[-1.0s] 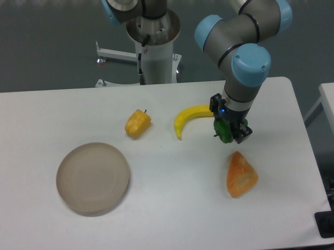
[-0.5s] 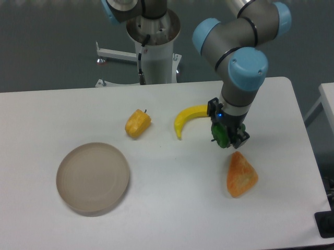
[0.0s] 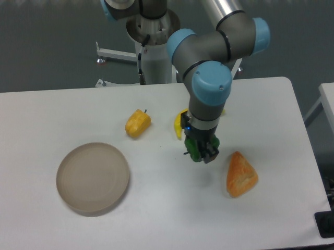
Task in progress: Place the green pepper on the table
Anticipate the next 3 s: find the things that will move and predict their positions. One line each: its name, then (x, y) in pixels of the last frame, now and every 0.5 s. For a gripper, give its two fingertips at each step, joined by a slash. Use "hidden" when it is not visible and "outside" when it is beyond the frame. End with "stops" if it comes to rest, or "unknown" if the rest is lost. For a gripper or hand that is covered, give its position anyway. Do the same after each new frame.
green pepper: (201, 147) (170, 168) (166, 174) (162, 179) (159, 184) stops
gripper: (197, 155)/(191, 147) (163, 176)/(159, 169) (156, 190)/(150, 179) (159, 197)/(148, 174) (186, 185)/(169, 161) (237, 152)/(217, 129) (247, 138)/(229, 115)

